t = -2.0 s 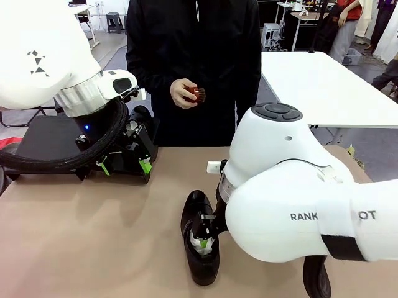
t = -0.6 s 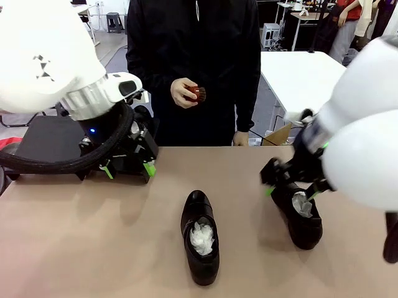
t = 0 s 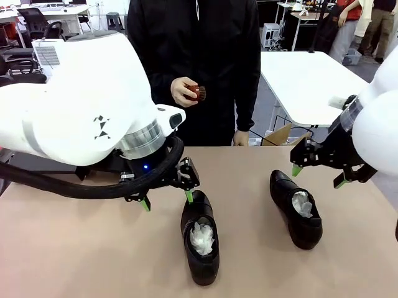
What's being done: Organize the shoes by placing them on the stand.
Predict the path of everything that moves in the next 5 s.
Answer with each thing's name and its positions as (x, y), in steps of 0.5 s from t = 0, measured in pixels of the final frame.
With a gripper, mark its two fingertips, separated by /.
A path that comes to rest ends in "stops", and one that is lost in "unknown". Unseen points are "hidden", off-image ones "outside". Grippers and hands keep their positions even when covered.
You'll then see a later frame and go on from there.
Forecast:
black leather shoe: (200, 238) (200, 238) (200, 238) (200, 238) (200, 238) (201, 238) (202, 238) (202, 229) (185, 195) (153, 162) (103, 150)
robot's left gripper: (191, 199)/(153, 206) (224, 203)/(185, 208) (244, 221)/(206, 223) (249, 238)/(211, 239) (244, 237)/(209, 240) (239, 242)/(214, 243) (225, 243)/(218, 244) (219, 243)/(218, 243) (212, 201)/(210, 201) (169, 165)/(167, 165) (98, 145)/(96, 145)

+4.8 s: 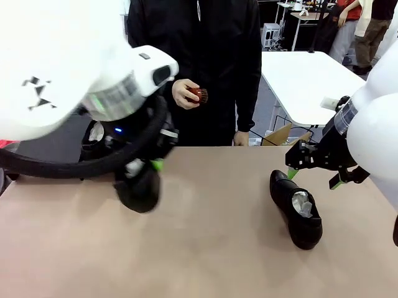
black leather shoe: (143, 160) (42, 135) (45, 137) (42, 125) (30, 130) (25, 133) (31, 132) stops
robot's left gripper: (152, 162)/(150, 162) (47, 141)/(45, 141) (48, 143)/(47, 143) (47, 132)/(46, 132) (31, 137)/(29, 137) (33, 138)/(32, 138) (38, 134)/(37, 134) (39, 135)/(38, 135) (43, 138)/(29, 136) (45, 131)/(17, 127) (46, 131)/(15, 127)

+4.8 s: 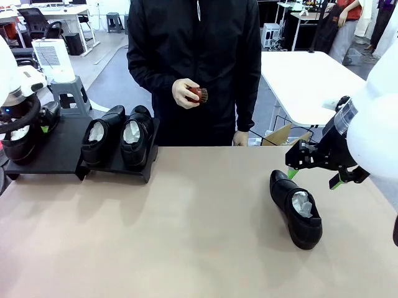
black leather shoe: (297, 209) (297, 209) (297, 209) (297, 209) (297, 209) (297, 209) (297, 209) (297, 209) (294, 207) (271, 200) (229, 214)
robot's left gripper: (45, 130)/(13, 125) (46, 131)/(15, 127) (46, 131)/(15, 127) (41, 111)/(6, 105) (84, 152)/(57, 146) (82, 154)/(55, 147) stops
robot's right gripper: (330, 186)/(291, 175) (330, 186)/(291, 175) (330, 186)/(291, 175) (330, 186)/(291, 175) (308, 211)/(273, 205) (295, 206)/(264, 204) (293, 207)/(268, 209) (293, 217)/(283, 218) (291, 219)/(289, 219) (262, 207)/(260, 207) (206, 236)/(204, 236)

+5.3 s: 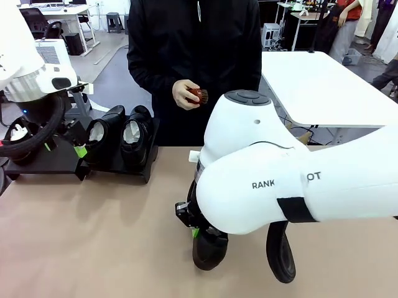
black leather shoe: (206, 224) (205, 234) stops
robot's left gripper: (82, 155)/(55, 148) (82, 155)/(55, 148) (82, 155)/(55, 148) (82, 155)/(55, 148) (82, 155)/(55, 148) (82, 155)/(55, 148) (104, 158)/(72, 155) (128, 169)/(94, 167) (167, 205)/(126, 212) (189, 232)/(148, 242) (200, 236)/(162, 243)
robot's right gripper: (197, 234)/(196, 234) (200, 243)/(192, 242) (209, 228)/(183, 223) (215, 228)/(180, 221) (215, 229)/(180, 221) (221, 226)/(186, 219) (300, 203)/(263, 192) (318, 203)/(283, 189) (315, 202)/(279, 189) stops

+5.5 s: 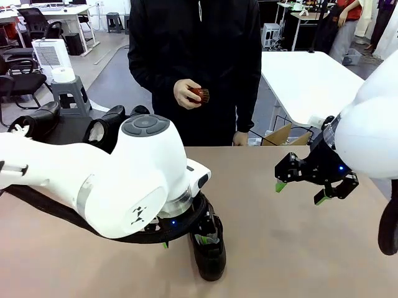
black leather shoe: (205, 234) (205, 234) (204, 234) (162, 201) (119, 168) (85, 144) (81, 140) (53, 102) (63, 124) (64, 130) (66, 135)
robot's left gripper: (205, 240)/(170, 243) (202, 249)/(182, 249) (196, 248)/(193, 248) (191, 237)/(190, 236) (108, 162)/(106, 161) (66, 152)/(64, 152) (66, 150)/(64, 150) (32, 116)/(31, 116) (45, 135)/(44, 135) (49, 141)/(48, 141) (50, 144)/(48, 144)

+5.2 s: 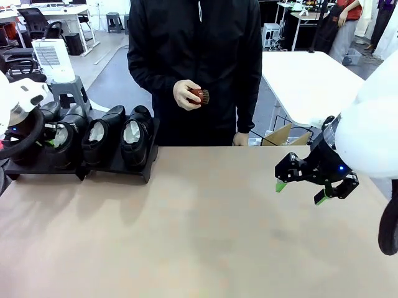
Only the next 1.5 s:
robot's left gripper: (51, 143)/(44, 143) (51, 128)/(28, 127) (50, 120)/(17, 119) (53, 122)/(21, 121)

